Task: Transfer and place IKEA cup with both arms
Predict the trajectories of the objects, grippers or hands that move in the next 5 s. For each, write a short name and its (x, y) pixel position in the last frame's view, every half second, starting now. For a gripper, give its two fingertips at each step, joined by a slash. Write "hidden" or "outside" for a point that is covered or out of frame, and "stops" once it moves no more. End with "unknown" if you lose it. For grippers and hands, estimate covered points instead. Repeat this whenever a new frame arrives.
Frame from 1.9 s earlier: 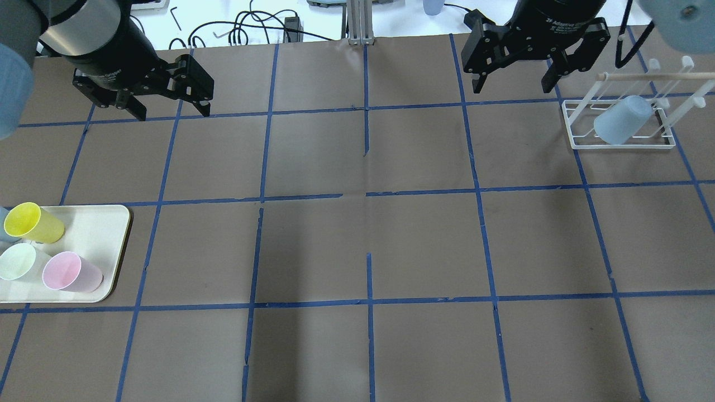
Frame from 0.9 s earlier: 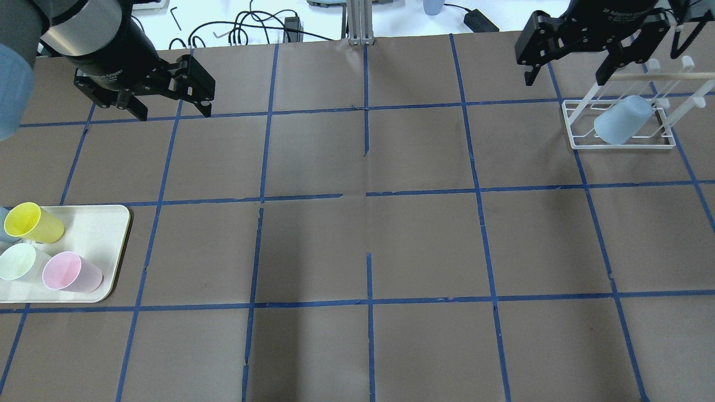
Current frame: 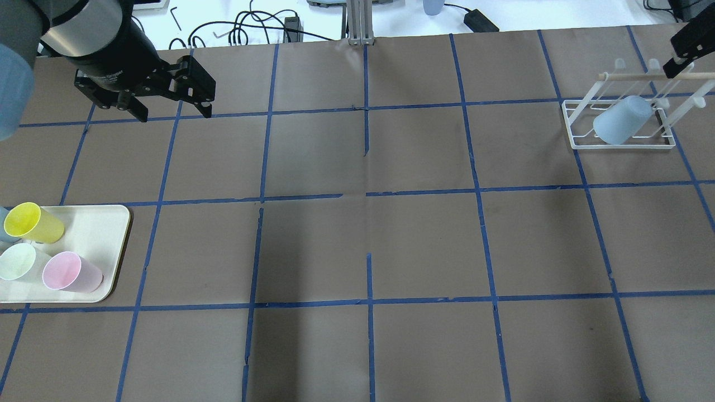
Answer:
light blue cup: (622, 119) (622, 119) (622, 119) (622, 119) (622, 119) (622, 119) (622, 119) (621, 119) (631, 112) (643, 101) (670, 91)
robot's right gripper: (669, 72)/outside (680, 79)/outside (656, 93)/(695, 81) (636, 99)/(671, 88) (626, 109)/(656, 92) (620, 118)/(647, 101) (616, 123)/(643, 105) (616, 122)/(640, 107) (621, 118)/(640, 106) (638, 103)/(658, 91) (670, 85)/(694, 73)

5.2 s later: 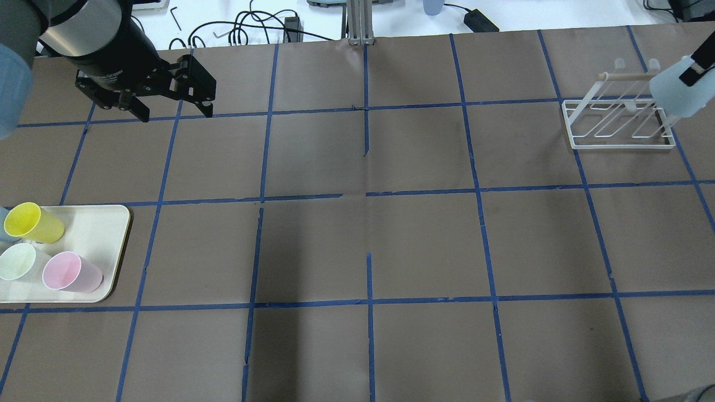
light blue cup: (684, 87) (670, 94) (603, 100) (536, 105) (486, 103) (451, 93) (437, 74) (423, 55) (408, 54) (396, 60) (393, 64)
robot's left gripper: (151, 117)/(209, 112) (179, 118)/(229, 103) (206, 118)/(241, 87) (252, 113)/(259, 66) (296, 108)/(290, 60) (332, 116)/(318, 73) (354, 118)/(334, 78) (378, 124)/(358, 88) (390, 109)/(369, 71) (391, 101)/(370, 66) (393, 91)/(375, 61)
robot's right gripper: (685, 81)/(713, 69) (672, 89)/(707, 79) (608, 93)/(647, 89) (523, 93)/(560, 102) (469, 94)/(500, 117) (444, 67)/(471, 107) (436, 46)/(460, 94) (425, 23)/(444, 75) (405, 28)/(425, 78) (395, 32)/(417, 82) (391, 37)/(412, 86)

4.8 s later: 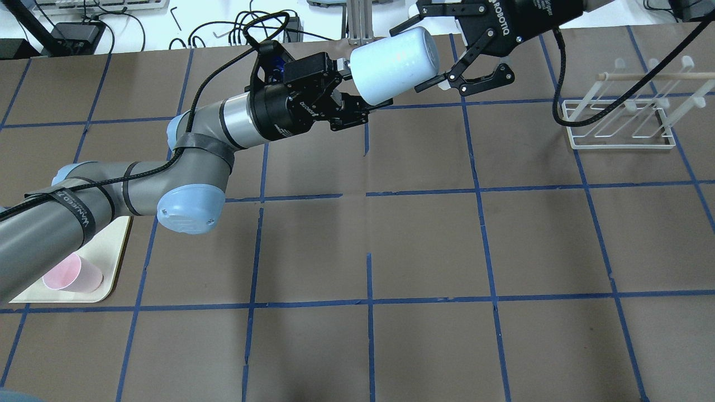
light blue cup: (393, 65) (392, 62) (391, 60) (391, 60) (389, 57) (387, 53) (380, 60) (351, 91) (323, 123) (241, 155) (162, 176)
robot's left gripper: (392, 96)/(373, 63) (394, 86)/(377, 58) (395, 78)/(385, 62) (393, 70)/(391, 67) (392, 68)/(391, 66) (390, 67)/(389, 65) (384, 73)/(384, 71) (374, 101)/(374, 100) (316, 132)/(317, 131) (228, 155)/(230, 155) (135, 175)/(137, 175)
robot's right gripper: (393, 38)/(414, 86) (390, 36)/(411, 85) (390, 33)/(412, 83) (391, 33)/(413, 83) (392, 24)/(419, 87) (395, 16)/(425, 87) outside/(451, 69) (461, 28)/(507, 81) (495, 80)/(559, 105) (501, 97)/(569, 103) (496, 111)/(560, 110)

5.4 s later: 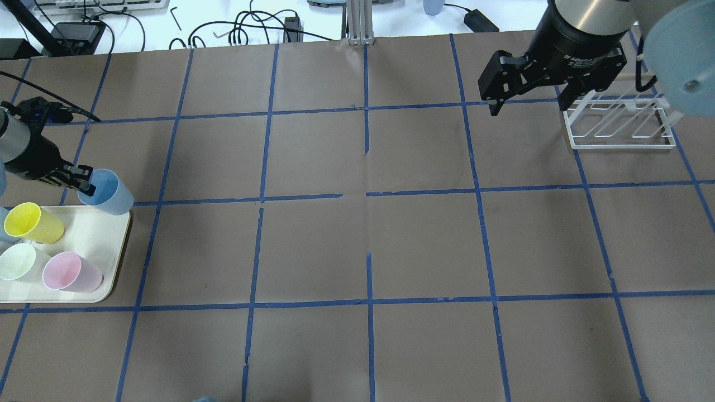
light blue cup: (106, 192) (84, 208) (84, 215) (72, 214) (80, 213) (88, 211) stops
robot's left gripper: (90, 191)/(92, 191) (67, 207)/(69, 207) (70, 214)/(71, 214) (56, 214)/(81, 216) (56, 214)/(85, 216) (53, 211)/(81, 212) (43, 201)/(74, 203) (63, 144)/(105, 144) (133, 117)/(186, 118) (151, 118)/(208, 120) (143, 127)/(203, 124)

